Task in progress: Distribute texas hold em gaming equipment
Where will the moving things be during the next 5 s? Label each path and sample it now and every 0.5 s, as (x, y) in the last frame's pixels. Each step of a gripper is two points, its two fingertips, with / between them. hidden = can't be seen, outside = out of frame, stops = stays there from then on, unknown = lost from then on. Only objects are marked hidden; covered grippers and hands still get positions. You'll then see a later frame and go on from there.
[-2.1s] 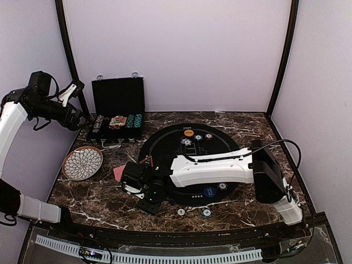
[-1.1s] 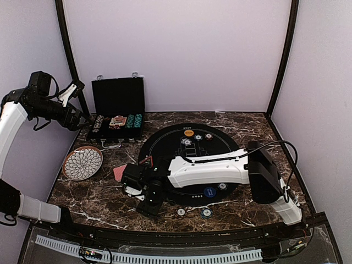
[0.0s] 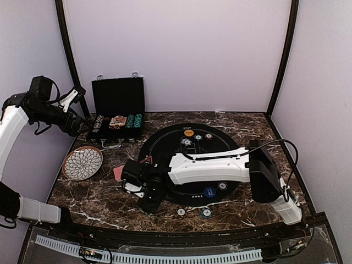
left gripper: (88, 124)/(84, 133) (91, 140)/(84, 147) (103, 151)/(96, 158) (114, 166)/(104, 173) (119, 168)/(115, 179) (123, 166)/(119, 180) (124, 165)/(121, 181) (124, 164)/(121, 180) (124, 164)/(122, 180) stops
right gripper: (146, 208)/(155, 212) (173, 186)/(182, 189) (190, 196)/(198, 199) (188, 195)/(196, 197) (184, 192)/(194, 194) (184, 180)/(196, 182) (184, 178)/(198, 179) (184, 178)/(199, 179) (185, 179)/(199, 180) stops

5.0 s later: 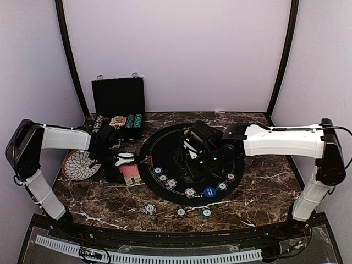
deck of red-backed cards: (128, 172) (128, 172) (128, 172) (126, 167) (127, 162) (133, 159) (139, 156) (140, 155) stops
red-backed playing card: (128, 170) (128, 170) (128, 170) (126, 165) (127, 161) (133, 158) (139, 155) (140, 154) stops
left gripper: (122, 166)/(124, 179) (122, 166)/(124, 179) (122, 166)/(124, 179) (120, 161)/(122, 174) (120, 156)/(123, 170) (125, 153)/(129, 167) (130, 150)/(134, 164) (131, 149)/(135, 164) (133, 148)/(137, 164) (135, 148)/(139, 163) (136, 148)/(139, 162)
right gripper: (186, 180)/(200, 180) (186, 180)/(200, 180) (186, 180)/(200, 180) (186, 179)/(199, 179) (178, 172)/(190, 173) (160, 157)/(166, 160) (142, 145)/(143, 151) (141, 148)/(142, 152) (140, 150)/(142, 154) (138, 151)/(142, 156) (138, 151)/(142, 160)

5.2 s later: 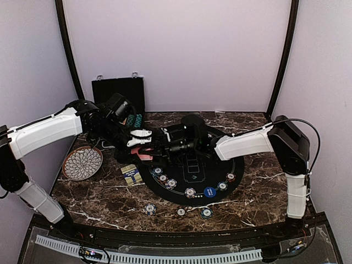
right gripper: (138, 151)/(142, 161) (137, 151)/(141, 160) (138, 153)/(142, 159) (139, 153)/(142, 159) (138, 153)/(142, 158) (138, 154)/(141, 158) (138, 154)/(142, 158) (142, 155)/(145, 159) (146, 157)/(148, 160) (148, 156)/(150, 160) (150, 157)/(152, 159)

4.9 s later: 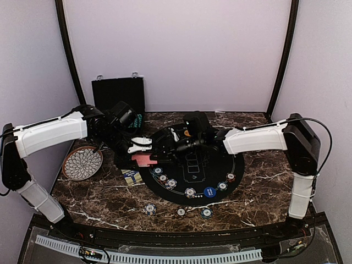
red-backed playing card: (145, 158) (146, 158) (161, 151) (167, 145) (162, 148) (163, 151) (164, 153) (162, 154) (156, 155) stops
right gripper: (150, 157)/(151, 160) (153, 156)/(154, 158) (166, 150)/(168, 152) (170, 144)/(172, 146) (164, 146)/(166, 149) (164, 148)/(167, 150) (165, 147)/(177, 153) (165, 147)/(175, 153) (163, 148)/(166, 155) (159, 143)/(169, 151) (147, 143)/(153, 155)

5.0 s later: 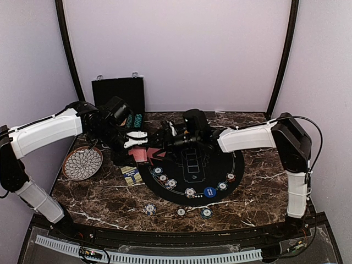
red-backed playing card: (137, 154) (138, 152) (139, 152) (139, 153) (142, 152) (144, 151) (150, 148) (166, 135) (186, 121) (188, 126) (190, 131)
right gripper: (147, 143)/(153, 155) (139, 146)/(149, 156) (134, 149)/(141, 158) (136, 149)/(142, 156) (143, 146)/(146, 150) (149, 146)/(151, 148) (156, 142)/(157, 145) (173, 131)/(174, 133) (191, 117)/(192, 120) (193, 121)/(194, 123) (198, 121)/(205, 125)

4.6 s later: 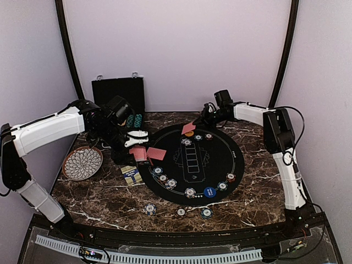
deck of red-backed cards: (137, 153) (137, 155) (138, 152) (140, 149) (141, 147) (141, 148) (141, 150) stops
red-backed playing card: (137, 152) (137, 153) (138, 151) (140, 148) (141, 146) (141, 147) (143, 148) (144, 148) (144, 149) (148, 149) (177, 149)
left gripper: (132, 147)/(136, 161) (131, 148)/(135, 162) (133, 145)/(136, 160) (134, 143)/(138, 157) (135, 141)/(140, 155) (136, 141)/(140, 156) (136, 143)/(140, 158) stops
right gripper: (193, 123)/(194, 124) (199, 120)/(208, 125) (173, 136)/(181, 143) (157, 139)/(165, 148) (143, 142)/(151, 152) (138, 145)/(144, 152) (141, 145)/(144, 148) (144, 146)/(146, 149) (148, 146)/(149, 149) (153, 147)/(154, 149) (183, 146)/(184, 148)

